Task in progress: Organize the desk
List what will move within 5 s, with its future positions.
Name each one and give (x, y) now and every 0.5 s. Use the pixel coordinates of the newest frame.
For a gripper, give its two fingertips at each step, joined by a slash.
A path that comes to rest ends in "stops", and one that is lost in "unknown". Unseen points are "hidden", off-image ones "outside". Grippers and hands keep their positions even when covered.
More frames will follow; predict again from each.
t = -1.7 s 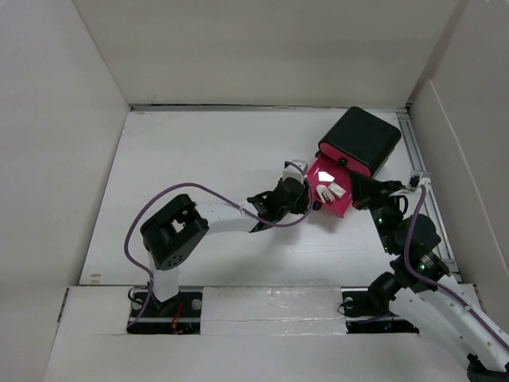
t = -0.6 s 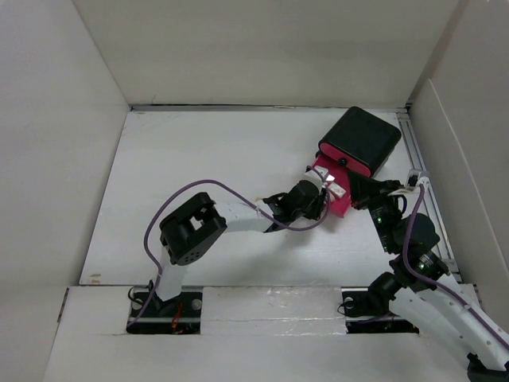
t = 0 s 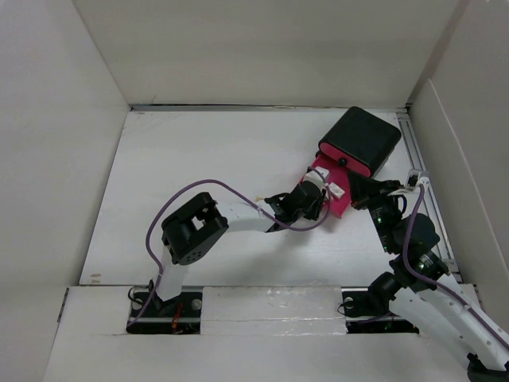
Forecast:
black drawer cabinet: (358, 145) (358, 142) (358, 139) (357, 136) (354, 134) (352, 133) stops
pink drawer with black knob: (331, 185) (332, 178) (333, 170) (332, 166) (330, 163) (326, 160) (324, 158) (325, 156) (330, 151) (333, 150) (336, 147)
white mini stapler: (324, 195) hidden hidden hidden hidden hidden hidden hidden hidden (324, 152) (326, 150)
white staple box: (336, 190) (338, 181) (341, 173) (340, 168) (338, 165) (334, 163) (332, 161) (331, 158) (334, 153) (336, 151) (338, 149)
robot's left gripper: (314, 204)/(318, 206) (315, 199)/(320, 201) (319, 187)/(324, 189) (321, 181)/(326, 182) (320, 173)/(325, 174) (312, 174)/(317, 175) (310, 169)/(315, 170) (309, 166)/(314, 167) (315, 151)/(322, 152) (304, 155)/(309, 156) (313, 157)/(316, 158)

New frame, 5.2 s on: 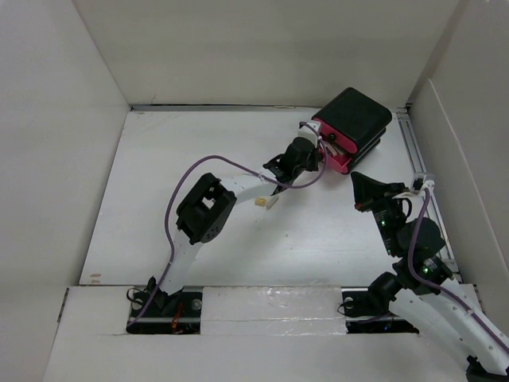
pink drawer with black knob: (338, 146) (343, 141) (345, 138) stops
robot's left gripper: (316, 155)/(317, 155) (321, 151)/(322, 151) (322, 147)/(325, 147) (321, 147)/(328, 148) (320, 150)/(333, 151) (322, 149)/(337, 152) (309, 166)/(321, 169) (318, 159)/(329, 161) (318, 157)/(329, 159) (322, 157)/(331, 159) (325, 159)/(329, 160)

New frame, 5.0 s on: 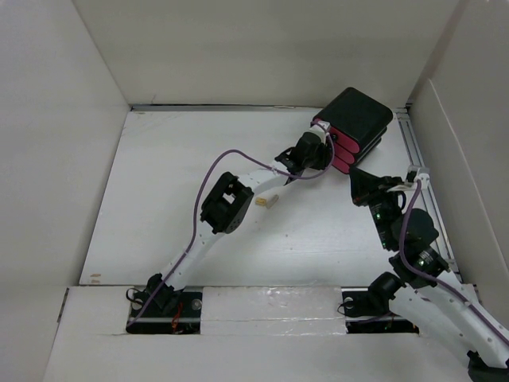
pink drawer with black knob: (345, 146) (343, 149) (341, 154) (337, 161) (333, 169) (331, 172) stops
white eraser: (272, 202) (272, 202) (272, 202) (272, 202) hidden hidden hidden hidden hidden hidden (325, 172)
robot's left gripper: (325, 159)/(329, 160) (322, 162)/(326, 163) (323, 168)/(327, 169) (322, 180)/(326, 181) (320, 186)/(324, 187) (315, 190)/(325, 194) (303, 188)/(313, 192) (277, 190)/(286, 192) (274, 194)/(280, 195) (287, 188)/(287, 188) (321, 159)/(333, 161)
robot's right gripper: (350, 166)/(352, 166) (351, 166)/(353, 166) (355, 167)/(357, 167) (354, 168)/(356, 168) (351, 169)/(353, 169) (352, 169)/(354, 169) (351, 171)/(353, 171) (343, 174)/(345, 174) stops

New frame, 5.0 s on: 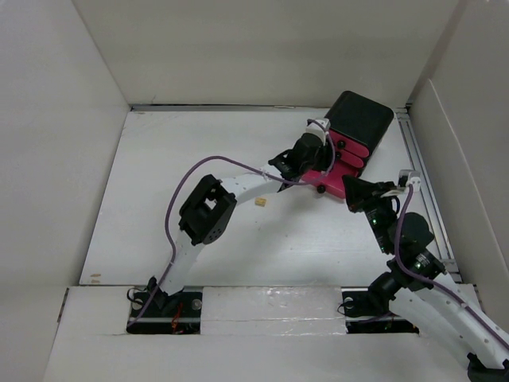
small yellow eraser: (260, 202) hidden hidden hidden hidden (332, 169) (332, 169) (332, 169) (332, 168) hidden hidden
robot's left gripper: (322, 156)/(333, 158) (273, 182)/(291, 184) (248, 202)/(267, 202) (258, 196)/(262, 197) (305, 172)/(309, 172) (301, 173)/(319, 177) (317, 203)/(324, 206) (315, 194)/(325, 197) (316, 193)/(319, 194) (322, 186)/(322, 186) (317, 182)/(323, 184)

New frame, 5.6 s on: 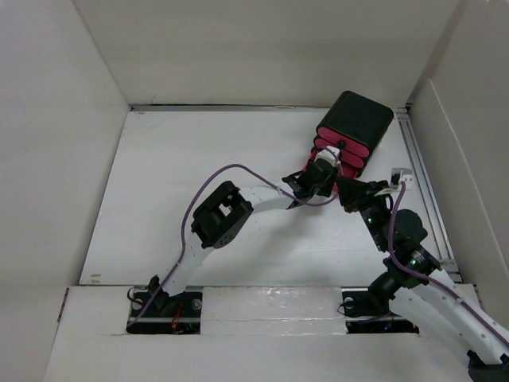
pink drawer with black knob: (333, 167) (334, 167) (336, 163) (341, 155) (346, 150) stops
robot's left gripper: (318, 181)/(328, 184) (320, 182)/(324, 183) (323, 177)/(327, 179) (327, 170)/(331, 171) (326, 162)/(340, 165) (324, 164)/(342, 168) (323, 162)/(346, 167) (321, 165)/(343, 170) (305, 170)/(328, 176) (246, 170)/(271, 172) (201, 193)/(222, 188)
robot's right gripper: (336, 175)/(339, 175) (336, 175)/(339, 175) (336, 175)/(340, 175) (336, 175)/(340, 175) (336, 175)/(340, 175) (337, 175)/(340, 174) (338, 174)/(341, 174) (338, 174)/(342, 174) (339, 175)/(345, 174) stops

